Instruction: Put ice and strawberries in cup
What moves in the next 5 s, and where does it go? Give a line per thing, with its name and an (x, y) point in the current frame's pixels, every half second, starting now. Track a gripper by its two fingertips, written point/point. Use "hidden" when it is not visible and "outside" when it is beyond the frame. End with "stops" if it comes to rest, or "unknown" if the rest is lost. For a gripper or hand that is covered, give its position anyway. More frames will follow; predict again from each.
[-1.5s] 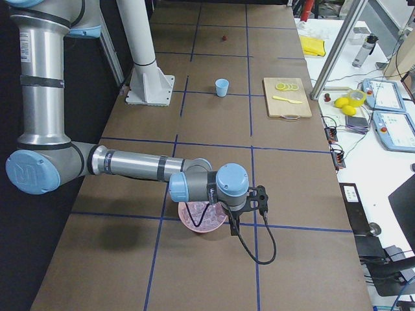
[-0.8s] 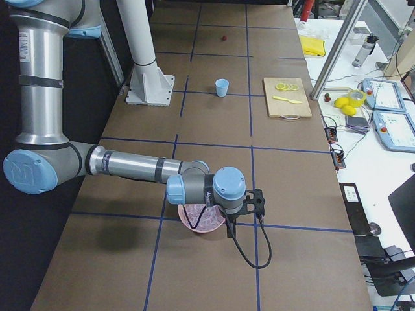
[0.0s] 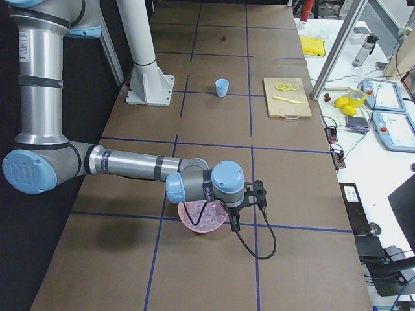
robot's right gripper: (233, 201)/(236, 224) (228, 201)/(232, 224) (219, 199)/(224, 220) (213, 201)/(218, 221) (212, 199)/(218, 217) (211, 199)/(216, 216) (209, 202)/(214, 217) (208, 204)/(213, 218) stops

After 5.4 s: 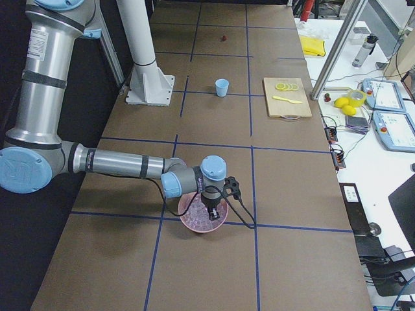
clear ice cube: (215, 219) (215, 218) (221, 200) (228, 180) (239, 153) (251, 122) (238, 91) (232, 81) (227, 78) (223, 80) hidden
robot's right gripper: (208, 207)/(211, 218) (208, 210)/(210, 215) (212, 205)/(214, 209) (219, 183)/(221, 188) (240, 142)/(242, 146) (242, 104)/(243, 107) (232, 85)/(232, 88) (228, 78)/(228, 80) (225, 76)/(225, 79) (222, 77)/(221, 80) (221, 75)/(221, 80)

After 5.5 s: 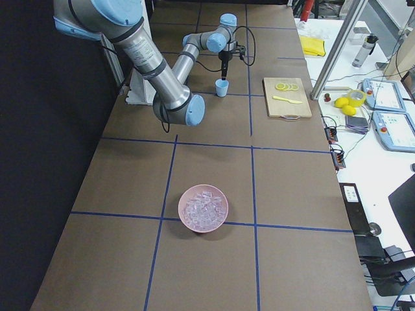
robot's right gripper: (224, 73)/(223, 80) (231, 77)/(231, 88) (230, 91)/(232, 104) (227, 115)/(231, 129) (220, 142)/(225, 160) (215, 175)/(219, 195) (210, 188)/(212, 209) (204, 201)/(207, 216) (201, 202)/(204, 215) (199, 207)/(202, 220) (198, 210)/(201, 222)

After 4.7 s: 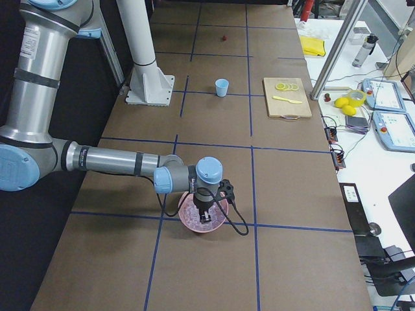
clear ice cube: (207, 225) (207, 225) (207, 225) (207, 225) (207, 225) (207, 225) (207, 225) (207, 225) (210, 215) (215, 196) (221, 177)
robot's right gripper: (199, 209)/(202, 221) (197, 211)/(201, 223) (199, 211)/(202, 223) (201, 211)/(204, 224) (200, 212)/(204, 224) (199, 212)/(203, 225) (199, 212)/(202, 224) (199, 212)/(202, 224) (201, 214)/(203, 219) (204, 204)/(206, 209) (215, 174)/(217, 179)

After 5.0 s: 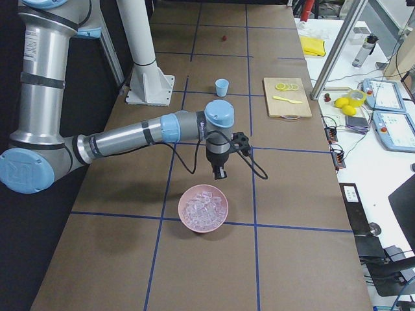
clear ice cube: (221, 178) (226, 146) (230, 115) (234, 84) (230, 80) (225, 78) (224, 81) hidden hidden hidden hidden
robot's right gripper: (215, 175)/(217, 179) (238, 136)/(240, 140) (239, 101)/(240, 105) (234, 82)/(234, 85) (228, 77)/(228, 79) (225, 77)/(224, 79) (224, 79)/(224, 81) (224, 77)/(223, 82) (224, 70)/(223, 81) (226, 81)/(227, 93) (224, 105)/(228, 118)

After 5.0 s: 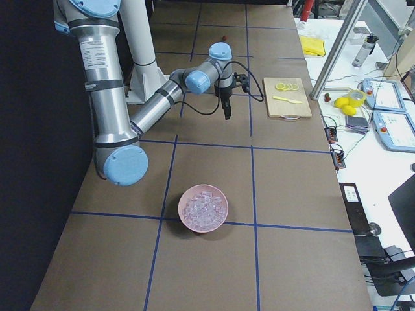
robot's right gripper: (225, 104)/(228, 118) (214, 139)/(220, 156) (207, 167)/(213, 186) (204, 183)/(210, 202) (201, 189)/(205, 208) (197, 192)/(201, 211) (196, 197)/(199, 212) (196, 200)/(199, 213) (196, 201)/(199, 214) stops

